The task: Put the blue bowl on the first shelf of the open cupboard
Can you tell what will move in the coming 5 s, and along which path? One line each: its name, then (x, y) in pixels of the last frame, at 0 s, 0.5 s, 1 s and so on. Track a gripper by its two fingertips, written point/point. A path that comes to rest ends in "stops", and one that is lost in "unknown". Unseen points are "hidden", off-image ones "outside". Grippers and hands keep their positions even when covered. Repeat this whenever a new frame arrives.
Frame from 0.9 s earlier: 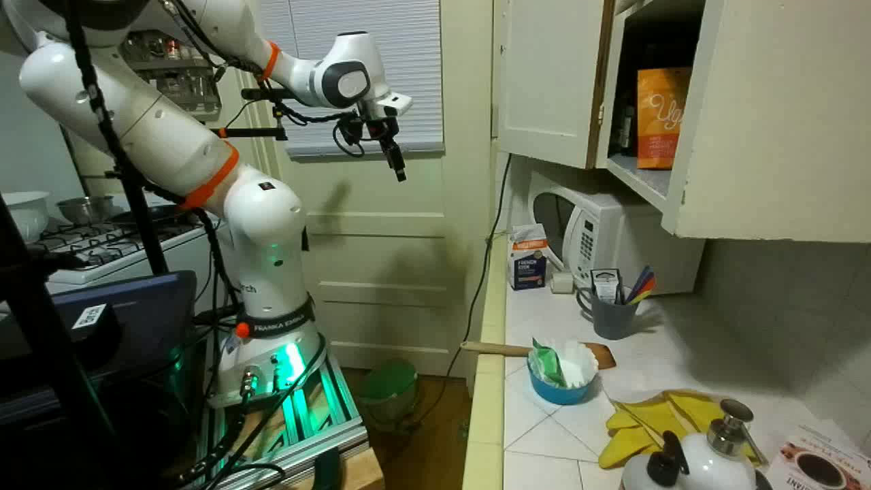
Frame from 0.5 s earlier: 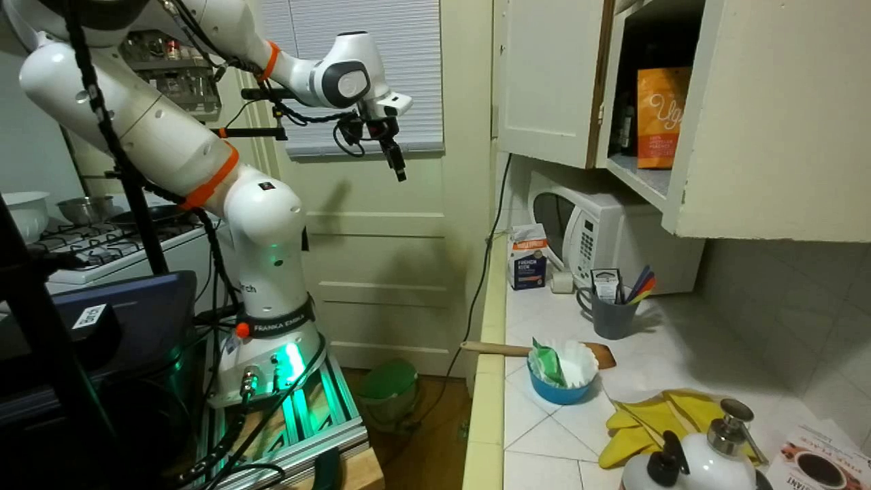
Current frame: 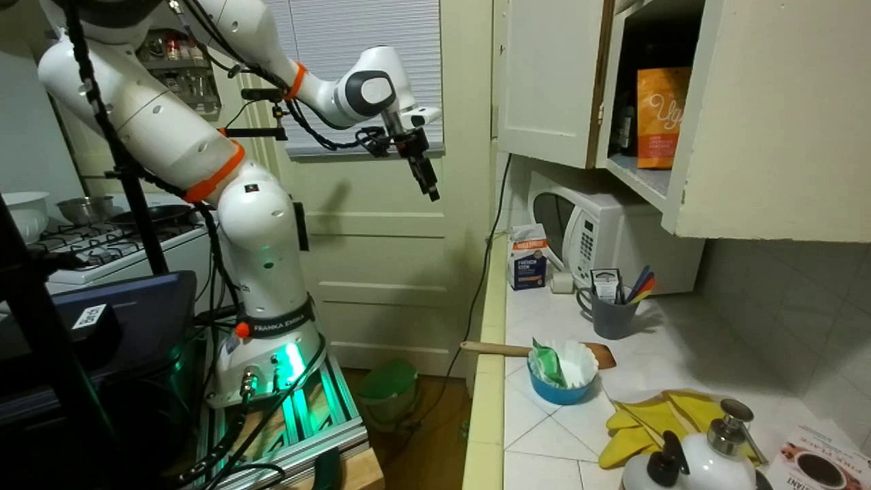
blue bowl with green and white contents: (562, 376) (562, 376) (562, 376) (562, 376) (562, 376) (562, 376) (562, 376) (561, 377) (562, 361) (551, 305) (541, 251)
gripper: (438, 201)/(429, 195) (461, 246)/(456, 239) (492, 277)/(488, 280) (507, 282)/(498, 288) (539, 331)/(518, 331) (544, 339)/(519, 332) (557, 353)/(529, 342) (547, 352)/(538, 348) (540, 335)/(538, 335) (528, 286)/(526, 286) (506, 226)/(505, 226)

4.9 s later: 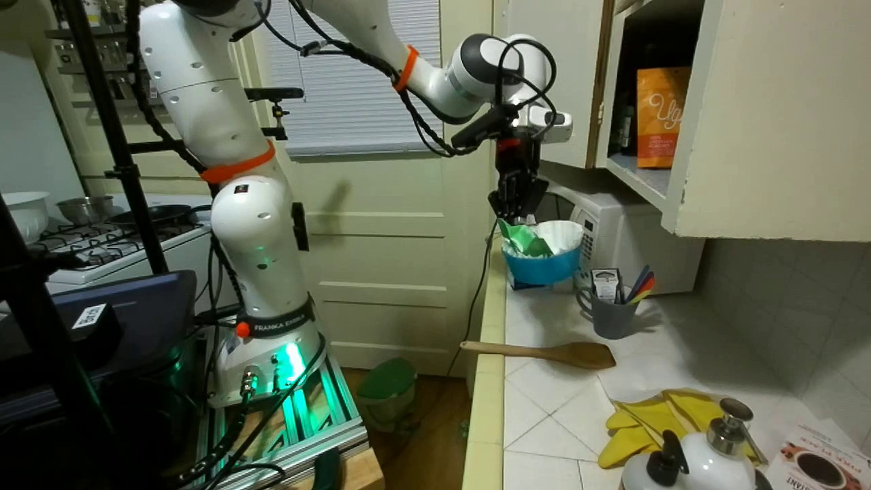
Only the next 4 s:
blue bowl with green and white contents: (543, 257) (539, 231) (577, 170) (621, 139) (631, 140) (643, 143) (660, 150) (671, 161) (672, 161)
gripper: (513, 238)/(511, 238) (511, 219)/(510, 220) (544, 166)/(542, 166) (584, 137)/(582, 138) (585, 140)/(583, 141) (610, 134)/(608, 135) (631, 143)/(629, 144) (649, 131)/(633, 139) (650, 110)/(608, 131)

